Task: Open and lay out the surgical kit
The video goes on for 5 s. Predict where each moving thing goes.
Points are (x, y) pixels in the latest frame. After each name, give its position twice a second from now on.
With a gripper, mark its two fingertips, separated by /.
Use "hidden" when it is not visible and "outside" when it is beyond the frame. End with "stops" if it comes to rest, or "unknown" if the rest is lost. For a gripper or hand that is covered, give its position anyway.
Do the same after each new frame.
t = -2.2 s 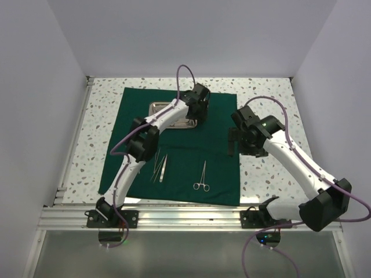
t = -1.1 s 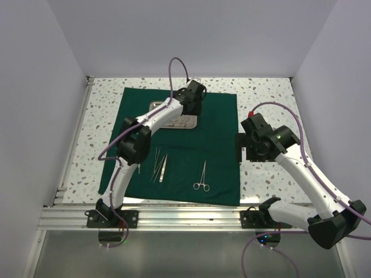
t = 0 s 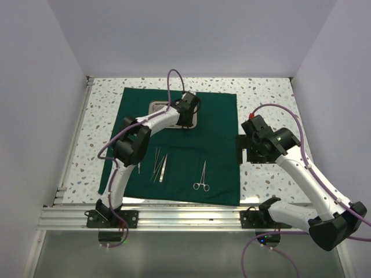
robot's left gripper: (183, 125)/(187, 126) (186, 123)/(189, 123) (188, 124)/(188, 124) (184, 125)/(184, 125) (177, 124)/(177, 124) (153, 148)/(154, 148) (140, 171)/(140, 171) (125, 169)/(142, 168) (171, 120)/(183, 121) (179, 124)/(190, 126) (180, 126)/(180, 126)

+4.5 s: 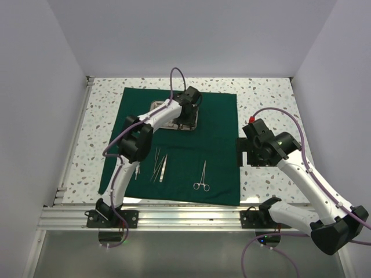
slim steel scalpel handle: (181, 121) hidden (162, 123) hidden hidden (134, 163) stops
steel surgical scissors: hidden hidden hidden hidden (156, 117) (156, 117) (156, 117) (156, 117) (156, 117) (155, 116) (151, 108)
robot's left gripper: (179, 124)/(190, 126) (180, 126)/(180, 126) (172, 123)/(173, 123) (140, 156)/(140, 156) (131, 158)/(141, 157) (153, 109)/(158, 109) (155, 104)/(159, 104) (154, 108)/(158, 108) (155, 107)/(158, 106) (156, 105)/(157, 105) (154, 97)/(155, 97)
robot's right gripper: (241, 163)/(263, 163) (240, 163)/(263, 163) (239, 162)/(262, 162) (233, 157)/(256, 156) (231, 157)/(253, 155) (230, 151)/(253, 151) (233, 151)/(256, 152) (230, 148)/(252, 148) stops

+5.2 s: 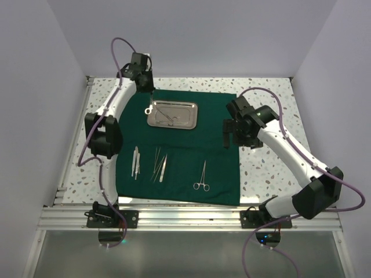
steel surgical scissors: (150, 104) (171, 133) (203, 175) stops
steel surgical scissors: (167, 118) (167, 118) (167, 118) hidden (167, 118) (165, 117) (162, 117) (161, 117) (160, 117) (162, 113) (177, 132)
robot's left gripper: (151, 91)/(152, 91) (177, 123)/(178, 123) (204, 159)/(207, 158) (192, 130)/(200, 129) (166, 106)/(172, 105) (162, 109)/(168, 108) (154, 109)/(160, 108) (154, 108)/(156, 108) (158, 107)/(158, 107) (163, 104)/(163, 104) (171, 104)/(171, 104)
robot's right gripper: (228, 147)/(251, 147) (231, 148)/(254, 149) (239, 160)/(262, 160) (239, 162)/(262, 162) (234, 156)/(257, 156) (233, 155)/(255, 155) (232, 156)/(254, 155) (230, 154)/(253, 153) (231, 153)/(253, 152) (230, 149)/(253, 149) (234, 150)/(256, 150)

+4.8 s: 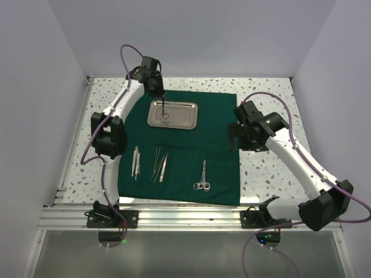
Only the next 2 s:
steel surgical scissors: (163, 110) (192, 156) (202, 167) (209, 175) (209, 175)
robot's left gripper: (164, 97)/(164, 97) (197, 143)/(197, 143) (204, 158)/(211, 159) (176, 129)/(193, 129) (107, 118)/(134, 116)
robot's right gripper: (232, 150)/(255, 150) (235, 150)/(257, 150) (243, 160)/(267, 160) (241, 145)/(264, 147) (241, 125)/(263, 129)

